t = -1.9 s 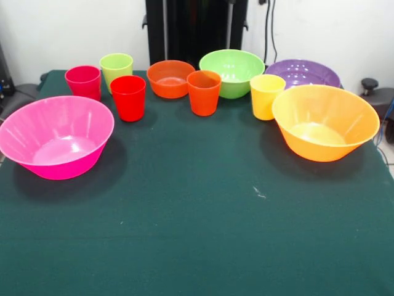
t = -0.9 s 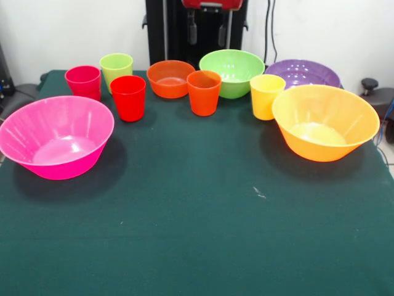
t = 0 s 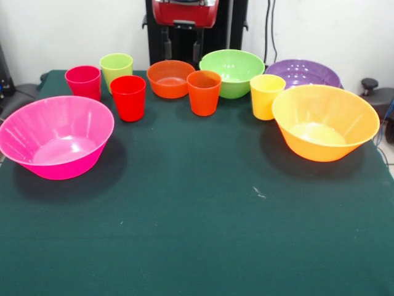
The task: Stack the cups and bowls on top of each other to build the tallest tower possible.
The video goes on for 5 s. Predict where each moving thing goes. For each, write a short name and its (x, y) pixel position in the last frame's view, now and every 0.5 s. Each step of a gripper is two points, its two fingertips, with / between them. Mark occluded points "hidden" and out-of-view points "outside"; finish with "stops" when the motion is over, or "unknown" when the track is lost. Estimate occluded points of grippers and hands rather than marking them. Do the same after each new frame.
gripper: (195, 62)/(173, 60) (193, 64)/(170, 62) (195, 71)/(173, 69) (201, 75)/(179, 73) (214, 76)/(191, 75) (226, 86)/(204, 85) (237, 93)/(215, 93) (238, 80)/(217, 80) (230, 68)/(208, 67) (217, 64)/(196, 63) (206, 63)/(185, 62)

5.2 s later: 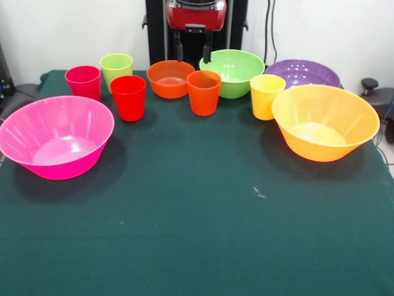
gripper: (205, 63)/(184, 62) (209, 64)/(189, 63) (217, 61)/(197, 60) (223, 54)/(204, 54) (225, 51)/(207, 51) (222, 51)/(204, 50) (221, 51)/(203, 51) (220, 51)/(202, 51) (220, 51)/(202, 51) (215, 50)/(198, 51) (210, 51)/(193, 51)

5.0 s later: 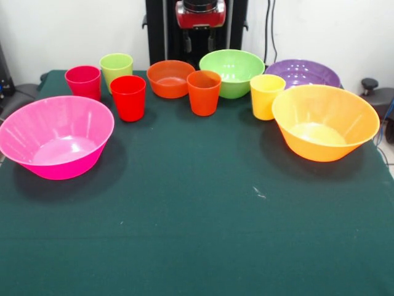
green bowl: (232, 73) (232, 73) (232, 73) (232, 73) (232, 73) (232, 73) (232, 73) (231, 71) (230, 71) (224, 72) (213, 72)
orange cup: (204, 92) (204, 92) (204, 92) (204, 92) (204, 92) (204, 92) (204, 92) (204, 92) (204, 92) (199, 95) (185, 102)
gripper: (210, 51)/(193, 51) (209, 55)/(192, 56) (213, 62)/(196, 63) (212, 63)/(195, 64) (211, 63)/(195, 64) (212, 65)/(195, 66) (207, 65)/(193, 65) (200, 66)/(200, 66) (200, 66)/(200, 66) (196, 64)/(196, 64) (188, 49)/(188, 49)

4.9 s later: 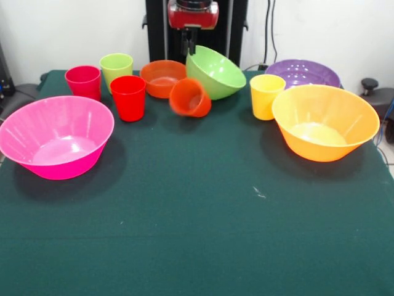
green bowl: (215, 73) (209, 70) (211, 73) (218, 84) (220, 94) (221, 98) (224, 105) (223, 110) (210, 124) (189, 137) (168, 144)
orange cup: (190, 98) (173, 110) (160, 114) (155, 112) stops
gripper: (190, 53)/(190, 53) (186, 43)/(186, 43) (193, 47)/(193, 47) (200, 62)/(200, 62) (194, 83)/(194, 83) (191, 98)/(191, 98) (197, 109)/(197, 109) (199, 102)/(199, 102) (200, 96)/(200, 96) (208, 109)/(208, 109) (218, 127)/(218, 127)

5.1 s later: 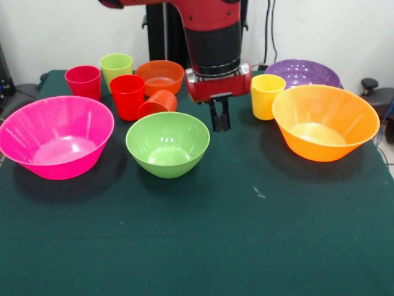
gripper: (224, 132)/(224, 132) (238, 132)/(215, 136) (219, 126)/(195, 129) (186, 114)/(161, 116) (182, 116)/(158, 118) (177, 118)/(153, 120) (163, 115)/(139, 116) (150, 115)/(125, 116) (135, 120)/(110, 121) (114, 117)/(89, 116) (105, 125)/(80, 124)

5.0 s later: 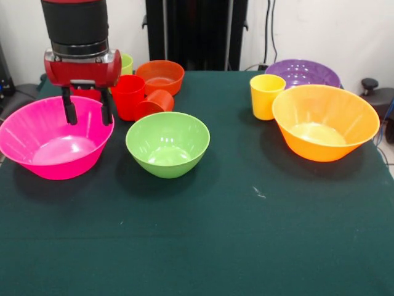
gripper: (105, 125)/(80, 124) (111, 139)/(86, 139) (116, 146)/(93, 147) (105, 147)/(105, 147) (101, 146)/(101, 146) (110, 144)/(86, 144) (113, 145)/(88, 146) (118, 148)/(94, 149) (119, 150)/(96, 151) (116, 151)/(93, 152) (114, 150)/(90, 151)

